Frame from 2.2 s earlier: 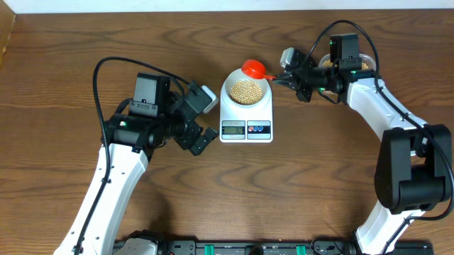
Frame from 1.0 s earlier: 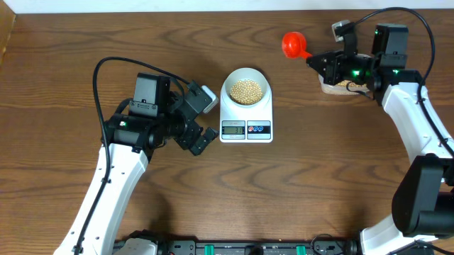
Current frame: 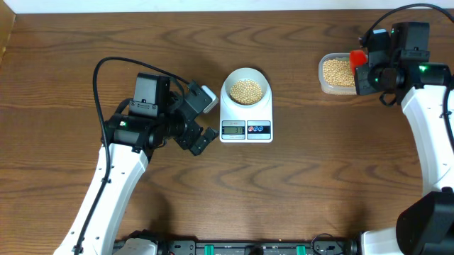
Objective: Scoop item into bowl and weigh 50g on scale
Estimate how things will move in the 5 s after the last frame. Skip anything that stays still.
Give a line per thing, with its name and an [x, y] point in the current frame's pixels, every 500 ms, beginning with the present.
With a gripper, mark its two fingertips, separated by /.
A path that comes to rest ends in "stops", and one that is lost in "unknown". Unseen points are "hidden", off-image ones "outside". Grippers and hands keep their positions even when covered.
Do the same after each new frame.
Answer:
red measuring scoop: [359, 62] hidden hidden hidden [340, 72] [343, 74] [349, 76] [357, 76] [357, 76] [359, 74] [361, 70]
robot's right gripper: [362, 75]/[362, 75] [362, 81]/[362, 81] [361, 79]/[361, 79] [360, 83]/[360, 83] [343, 88]/[343, 88] [344, 87]/[344, 87] [352, 86]/[352, 86] [367, 86]/[367, 86] [365, 87]/[365, 87] [366, 85]/[366, 85] [372, 81]/[372, 81]

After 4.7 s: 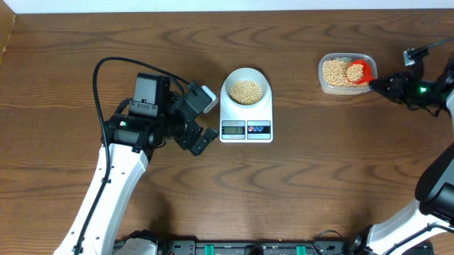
red measuring scoop: [361, 73] [360, 68] [352, 63] [326, 61] [296, 61] [271, 62] [269, 65] [266, 68] stops
robot's right gripper: [371, 84]/[371, 84] [372, 80]/[372, 80] [369, 76]/[369, 76] [339, 72]/[339, 72] [307, 71]/[307, 71] [286, 73]/[286, 73] [280, 75]/[280, 75] stops

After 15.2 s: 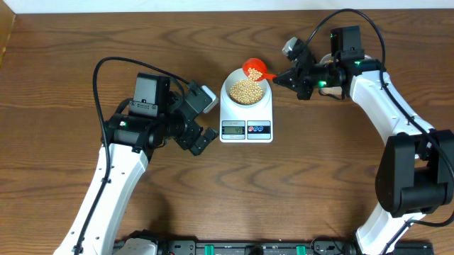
red measuring scoop: [258, 71] [258, 71] [260, 71] [259, 71] [258, 71] [258, 71] [258, 71] [257, 71] [259, 68] [272, 62] [300, 53]
robot's right gripper: [274, 79]/[274, 79] [276, 79]/[276, 79] [276, 79]/[276, 79] [274, 79]/[274, 79] [274, 79]/[274, 79] [274, 79]/[274, 79] [274, 79]/[274, 79] [274, 79]/[274, 79] [272, 77]/[272, 77] [287, 71]/[287, 71] [313, 64]/[313, 64]

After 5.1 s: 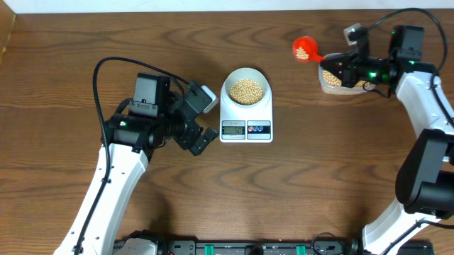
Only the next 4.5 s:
red measuring scoop: [308, 51] [349, 53] [360, 63] [362, 58] [364, 50] [363, 47] [360, 75] [357, 104] [363, 121] [365, 132]
robot's right gripper: [322, 63]/[322, 63] [364, 66]/[364, 66] [370, 75]/[370, 75] [378, 66]/[378, 66] [371, 66]/[371, 66] [385, 61]/[385, 61] [383, 97]/[383, 97] [368, 119]/[368, 119] [378, 134]/[378, 134] [372, 146]/[372, 146]

